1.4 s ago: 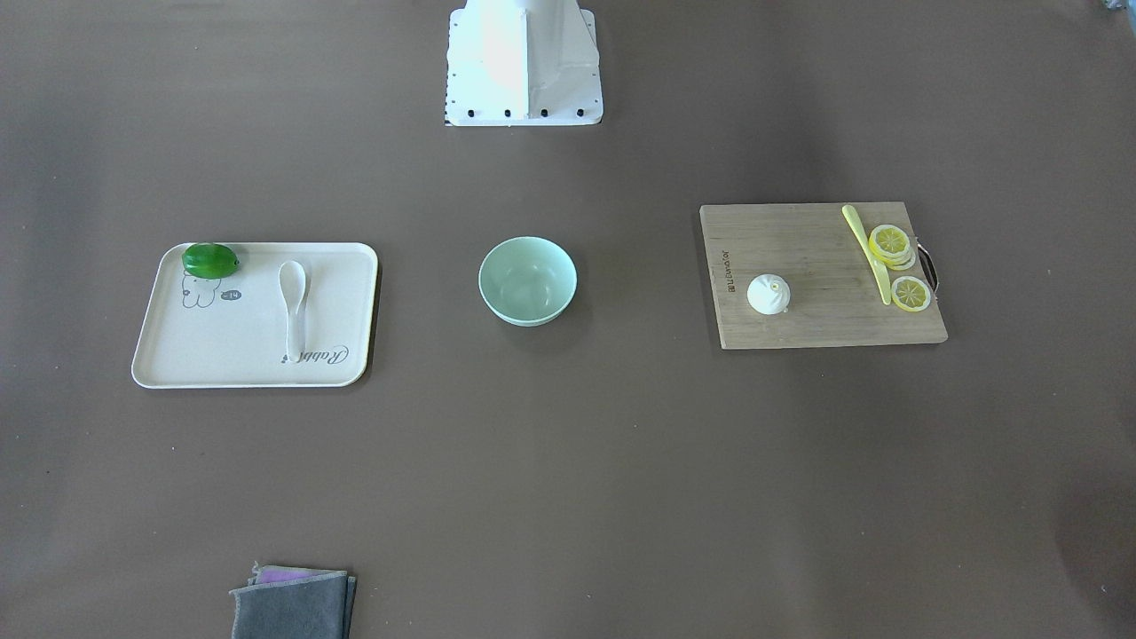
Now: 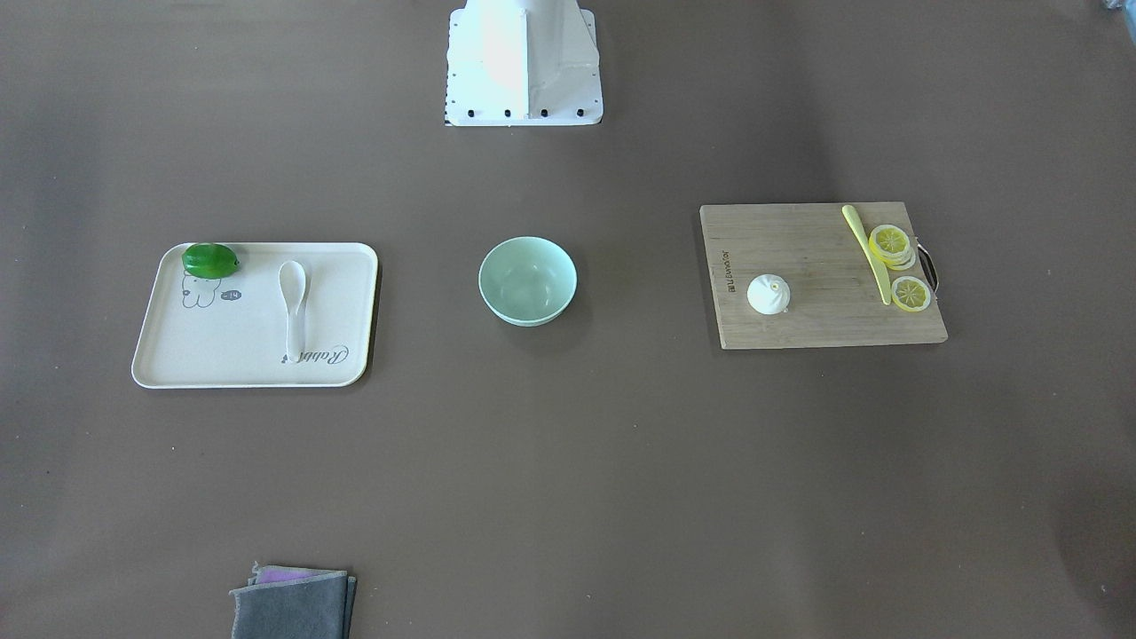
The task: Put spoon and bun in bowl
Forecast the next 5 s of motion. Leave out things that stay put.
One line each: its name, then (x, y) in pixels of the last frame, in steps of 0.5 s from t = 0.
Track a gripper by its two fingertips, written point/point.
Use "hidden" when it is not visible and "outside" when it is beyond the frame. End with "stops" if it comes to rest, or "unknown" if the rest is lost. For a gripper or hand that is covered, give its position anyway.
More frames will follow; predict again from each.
white spoon: (293, 309) (293, 309) (293, 309) (293, 309) (293, 309) (293, 309) (293, 309) (294, 309) (305, 307) (316, 306) (324, 306)
robot's left gripper: outside outside outside outside outside outside outside outside outside outside/(1121, 234) (1001, 279)/(952, 280)
robot's right gripper: outside outside outside (7, 272)/outside (191, 289)/(122, 300) (302, 298)/(243, 307) (320, 311)/(267, 319) (317, 317)/(281, 322) (301, 319)/(296, 319) (312, 310)/(307, 311) (331, 308)/(327, 309)

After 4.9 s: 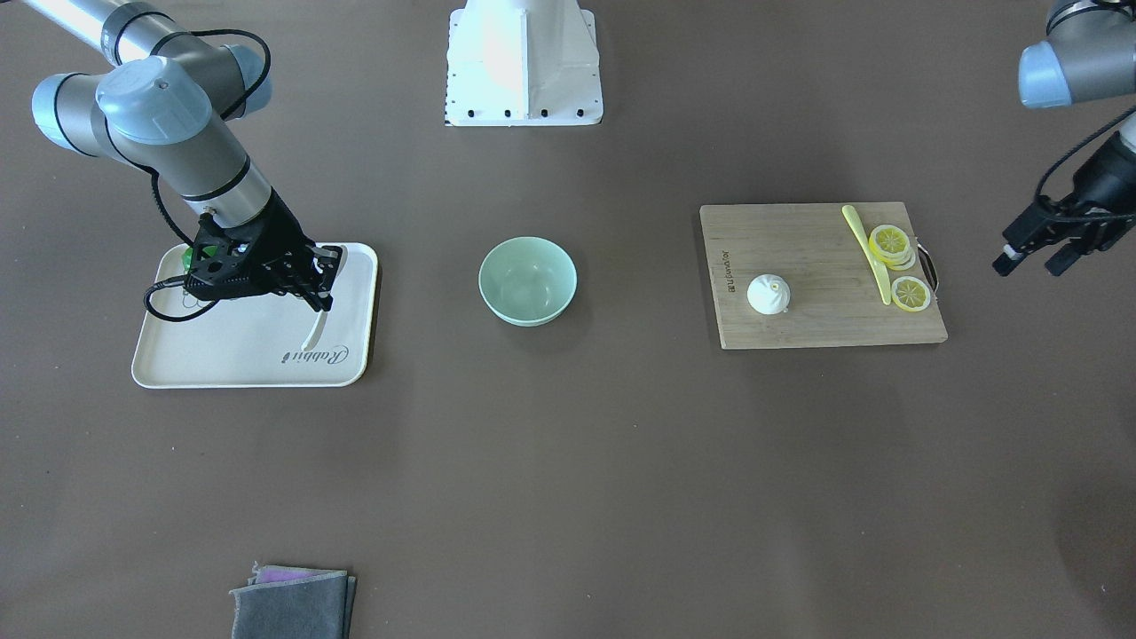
white spoon: (323, 305) (326, 306) (328, 307) (328, 307) (384, 292) (448, 275) (481, 274) (490, 284) (500, 294) stops
white bun: (769, 295) (769, 295) (769, 295) (762, 296) (682, 282) (588, 266) (548, 261) stops
robot's left gripper: (1055, 270)/(1005, 270) (897, 290)/(848, 293) (811, 288)/(768, 290) (780, 290)/(754, 291) (690, 285)/(684, 285) (582, 260)/(576, 260) (552, 251)/(528, 248) (570, 243)/(509, 233) (614, 233)/(553, 219) (762, 264)/(698, 245) (1006, 282)/(935, 261)
robot's right gripper: (327, 309)/(323, 309) (334, 309)/(330, 309) (334, 310)/(330, 310) (333, 310)/(329, 311) (381, 300)/(377, 300) (467, 276)/(463, 276) (490, 278)/(465, 279) (493, 280)/(430, 283) (440, 298)/(377, 298) (304, 324)/(238, 326) (128, 327)/(58, 335)

